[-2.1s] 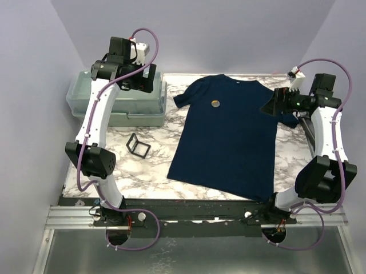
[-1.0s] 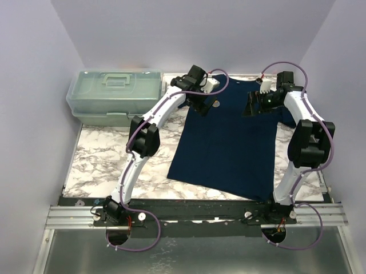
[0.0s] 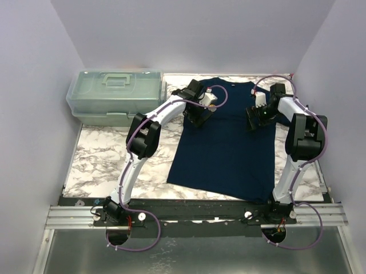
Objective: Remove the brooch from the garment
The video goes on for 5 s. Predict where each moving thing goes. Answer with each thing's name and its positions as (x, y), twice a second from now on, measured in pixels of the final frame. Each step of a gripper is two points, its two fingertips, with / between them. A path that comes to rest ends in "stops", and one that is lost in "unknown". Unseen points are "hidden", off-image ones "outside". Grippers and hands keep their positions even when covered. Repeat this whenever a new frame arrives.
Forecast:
navy blue T-shirt: (229, 139) (229, 148) (228, 157) stops
small round brooch: (212, 108) (212, 123) (210, 139) (210, 142) (210, 142) hidden hidden hidden hidden hidden hidden
robot's left gripper: (191, 117)/(201, 128) (188, 131)/(197, 143) (185, 148)/(192, 161) (189, 137)/(195, 152) (201, 126)/(204, 139) (208, 135)/(208, 145) (209, 138)/(208, 147) (210, 138)/(209, 144) (213, 134)/(213, 137) stops
robot's right gripper: (247, 131)/(260, 126) (252, 151)/(264, 143) (255, 168)/(265, 160) (248, 149)/(257, 142) (222, 133)/(226, 132) (215, 132)/(216, 132) (211, 139)/(211, 139) (211, 140)/(211, 139) (211, 136)/(211, 136) (211, 135)/(212, 135) (219, 138)/(220, 138)

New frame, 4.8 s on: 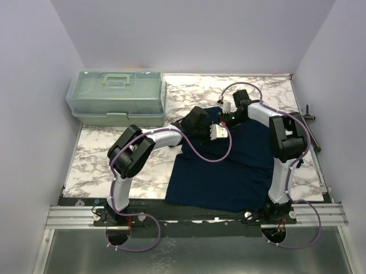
robot's left gripper: (213, 138)/(213, 138) (212, 133)/(212, 133) (214, 129)/(214, 129) (215, 130)/(215, 130) (216, 132)/(216, 132) (216, 132)/(216, 132) (216, 133)/(216, 133) (213, 128)/(214, 132) (215, 127)/(216, 132) (217, 130)/(217, 132) (218, 131)/(218, 133)
robot's right gripper: (215, 136)/(216, 136) (220, 144)/(221, 144) (219, 145)/(220, 145) (221, 136)/(223, 133) (219, 132)/(221, 128) (218, 133)/(219, 130) (218, 132)/(218, 132) (219, 129)/(219, 129) (222, 130)/(222, 130) stops

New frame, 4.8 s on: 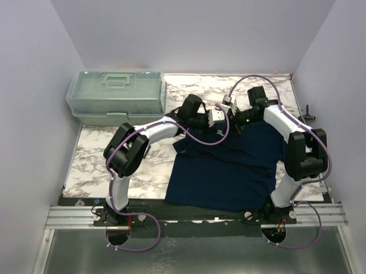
robot's left gripper: (218, 131)/(218, 131) (219, 132)/(219, 132) (220, 132)/(220, 132) (216, 128)/(218, 137) (216, 128)/(218, 137) (218, 130)/(220, 138) (219, 133)/(220, 138) (220, 134)/(221, 138) (218, 133)/(220, 141) (211, 128)/(213, 135) (211, 128)/(212, 134)

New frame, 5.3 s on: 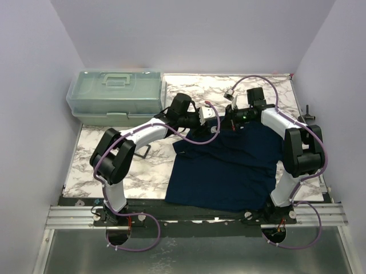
small round brooch: (214, 130) (213, 126) (211, 122) (210, 117) (211, 112) (211, 106) (212, 104) stops
robot's left gripper: (209, 125)/(211, 133) (205, 125)/(207, 133) (202, 125)/(204, 132) (195, 105)/(199, 113) (202, 99)/(206, 104) (206, 98)/(209, 100) (209, 101)/(212, 103) (210, 100)/(212, 102) (211, 101)/(213, 103) (212, 101)/(213, 102) (212, 99)/(213, 99)
robot's right gripper: (216, 128)/(216, 128) (214, 124)/(214, 124) (212, 122)/(212, 122) (212, 115)/(212, 115) (214, 105)/(214, 105) (215, 103)/(215, 103) (215, 101)/(215, 101) stops

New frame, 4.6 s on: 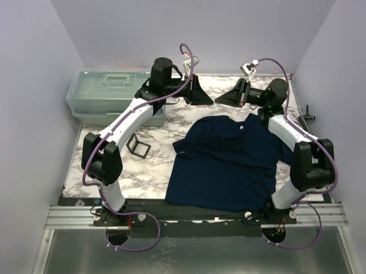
small round brooch: (212, 103) (212, 103) (212, 102) (212, 103) (212, 104) (212, 105) (212, 105) (208, 107) (185, 120) (164, 131) hidden
robot's left gripper: (212, 100)/(213, 101) (212, 99)/(213, 99) (212, 99)/(213, 99) (212, 100)/(213, 101) (208, 99)/(211, 101) (206, 97)/(208, 98) (208, 102)/(209, 102) (208, 102)/(208, 102) (186, 116)/(186, 116) (149, 142)/(149, 142) (135, 144)/(135, 144)
robot's right gripper: (215, 100)/(215, 100) (215, 100)/(215, 100) (215, 100)/(215, 100) (215, 100)/(215, 100) (215, 102)/(215, 102) (215, 103)/(215, 103) (215, 102)/(215, 102) (215, 103)/(215, 103) (215, 102)/(215, 102) (215, 109)/(218, 108) (215, 112)/(219, 110)

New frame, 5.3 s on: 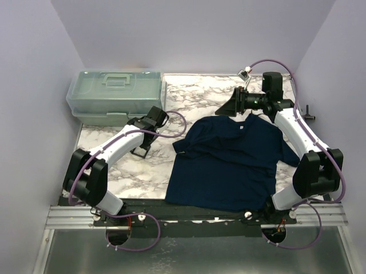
navy blue T-shirt: (229, 162) (229, 162) (229, 162) (229, 162) (229, 162) (229, 162) (229, 162) (229, 162) (229, 161) (228, 157) (227, 149)
robot's left gripper: (139, 143)/(139, 143) (138, 145)/(138, 145) (139, 146)/(139, 146) (141, 143)/(144, 147) (149, 137)/(158, 147) (180, 130)/(184, 135) (181, 139)/(185, 142) (181, 142)/(183, 144) (181, 144)/(181, 144) (176, 125)/(176, 125) (171, 109)/(171, 109)
robot's right gripper: (216, 112)/(220, 109) (216, 112)/(221, 109) (216, 112)/(221, 109) (216, 112)/(221, 109) (217, 112)/(222, 108) (218, 113)/(226, 110) (222, 118)/(230, 115) (222, 118)/(229, 114) (224, 119)/(227, 118) (227, 108)/(227, 108) (230, 90)/(230, 90)

